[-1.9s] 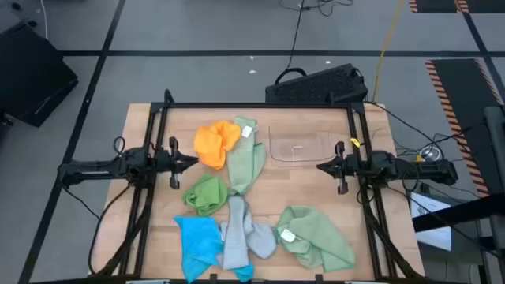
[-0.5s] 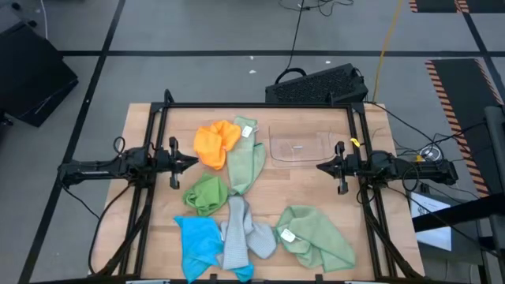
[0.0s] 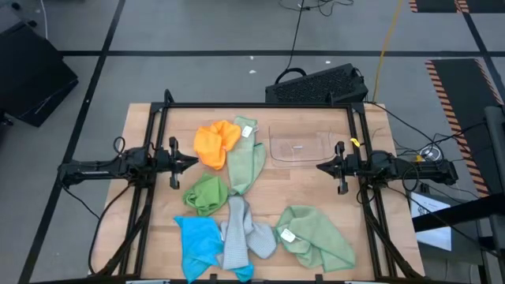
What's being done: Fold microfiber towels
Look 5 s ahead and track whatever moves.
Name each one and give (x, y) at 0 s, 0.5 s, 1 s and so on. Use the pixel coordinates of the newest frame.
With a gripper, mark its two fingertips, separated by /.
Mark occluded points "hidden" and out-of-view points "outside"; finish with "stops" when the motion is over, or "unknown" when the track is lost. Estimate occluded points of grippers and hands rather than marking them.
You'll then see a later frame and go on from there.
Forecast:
robot's left gripper: (199, 160)/(199, 161) (199, 160)/(199, 161) (199, 160)/(199, 161) (199, 160)/(199, 161) (199, 160)/(199, 161) (199, 159)/(199, 161) (199, 160)/(199, 161) (196, 156)/(196, 158) (185, 143)/(185, 145) (196, 140)/(195, 142) (218, 167)/(218, 169)
robot's right gripper: (315, 169)/(315, 169) (315, 169)/(315, 169) (315, 169)/(315, 169) (315, 169)/(315, 169) (317, 165)/(317, 165) (328, 139)/(328, 139) (310, 135)/(310, 135) (309, 134)/(309, 134) (305, 138)/(305, 138) (302, 151)/(302, 151) (300, 185)/(300, 185)

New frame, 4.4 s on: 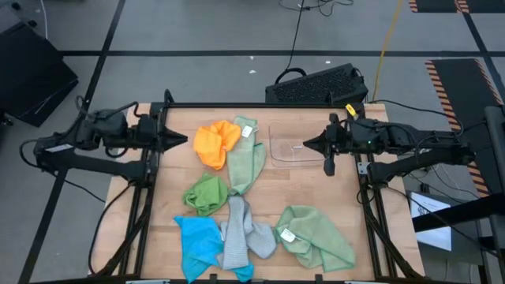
robot's left gripper: (191, 138)/(191, 140) (214, 163)/(214, 165) (232, 188)/(232, 190) (247, 208)/(246, 210) (255, 213)/(255, 215) (263, 214)/(263, 216) (275, 218)/(274, 223) (276, 214)/(275, 223) (277, 215)/(276, 223) (280, 218)/(278, 227) (281, 226)/(279, 234)
robot's right gripper: (303, 146)/(303, 146) (301, 176)/(301, 176) (299, 218)/(299, 211) (295, 232)/(295, 222) (297, 236)/(297, 227) (296, 229)/(296, 229) (302, 238)/(302, 235) (312, 250)/(312, 236) (313, 235)/(313, 235) (310, 235)/(310, 233) (308, 243)/(308, 234)

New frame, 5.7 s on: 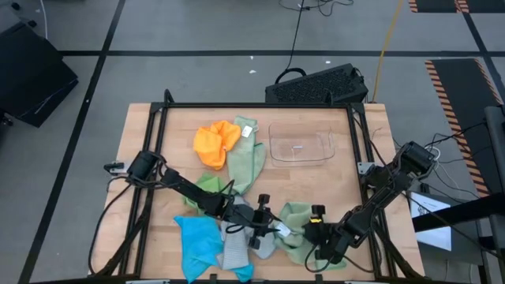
pale green microfiber towel: (308, 236) (308, 236) (307, 235) (306, 234) (305, 234) (304, 233) (301, 228) (299, 225) (294, 220) (291, 217) (291, 215)
robot's left gripper: (282, 222)/(280, 231) (285, 220)/(283, 228) (287, 221)/(285, 230) (288, 211)/(287, 223) (288, 207)/(288, 214) (290, 200)/(290, 200) (291, 192)/(291, 192) (283, 193)/(283, 194) (265, 187)/(265, 187) stops
robot's right gripper: (303, 234)/(303, 228) (306, 228)/(306, 228) (304, 214)/(304, 213) (304, 212)/(304, 212) (301, 210)/(301, 209) (303, 219)/(303, 213) (316, 229)/(318, 221) (330, 221)/(331, 216) (323, 214)/(326, 209) (317, 214)/(321, 208) (323, 207)/(326, 200)

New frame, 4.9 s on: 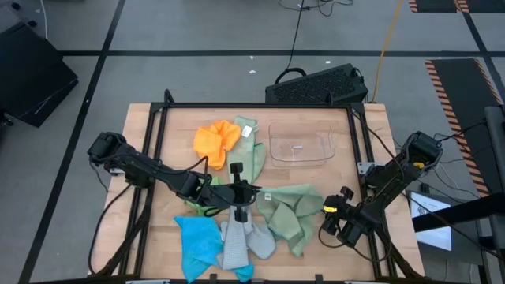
pale green microfiber towel: (291, 215) (291, 215) (291, 214) (289, 215) (281, 218) (277, 217) (279, 209) (282, 201) (284, 195) (284, 191) (285, 204)
clear plastic container: (301, 144) (301, 144) (301, 144) (301, 144) (301, 144) (301, 144) (301, 144) (301, 144) (301, 139) (300, 131) (301, 130)
robot's left gripper: (262, 188)/(262, 189) (262, 189)/(262, 190) (262, 189)/(262, 190) (263, 193)/(263, 194) (249, 201)/(249, 201) (230, 210)/(230, 210) (245, 191)/(245, 191) (262, 184)/(262, 185) (266, 157)/(266, 157) (267, 147)/(267, 147) (261, 189)/(261, 190)
robot's right gripper: (322, 208)/(326, 201) (319, 198)/(323, 191) (317, 202)/(321, 194) (312, 207)/(312, 207) (304, 201)/(304, 201) (301, 199)/(301, 199) (304, 181)/(304, 181) (306, 176)/(306, 176) (308, 156)/(308, 156) (306, 153)/(306, 153) (305, 173)/(305, 173)

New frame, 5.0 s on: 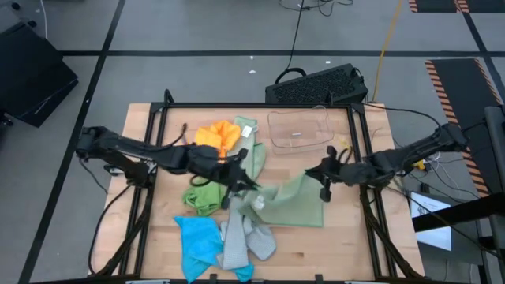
pale green microfiber towel: (285, 204) (282, 195) (282, 190) (287, 202) (292, 208) (288, 193) (287, 197) stops
robot's left gripper: (261, 189)/(261, 190) (255, 180)/(255, 181) (265, 160)/(265, 161) (269, 204)/(269, 204) (258, 159)/(258, 160) (252, 159)/(253, 159) (252, 183)/(252, 183) (253, 195)/(253, 196) (255, 201)/(255, 202) stops
robot's right gripper: (305, 173)/(305, 173) (317, 186)/(317, 186) (312, 159)/(312, 159) (323, 186)/(323, 186) (324, 166)/(324, 166) (319, 160)/(319, 160) (320, 187)/(320, 187) (326, 201)/(326, 201) (329, 204)/(329, 203) (329, 210)/(330, 207) (333, 211)/(335, 205)

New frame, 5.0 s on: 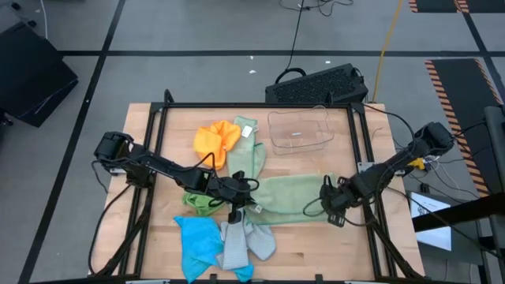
robot's left gripper: (256, 203)/(256, 203) (256, 203)/(256, 203) (256, 203)/(256, 203) (256, 201)/(256, 202) (256, 203)/(256, 203) (255, 205)/(255, 206) (255, 206)/(255, 206) (255, 207)/(255, 208) (256, 210)/(255, 217) (257, 203)/(256, 213) (255, 182)/(256, 190)
robot's right gripper: (333, 211)/(335, 205) (340, 210)/(340, 204) (340, 207)/(340, 206) (342, 211)/(342, 211) (343, 216)/(343, 216) (344, 217)/(344, 217) (344, 218)/(344, 215) (345, 217)/(345, 213) (346, 215)/(346, 211) (348, 222)/(349, 213) (325, 203)/(327, 193)

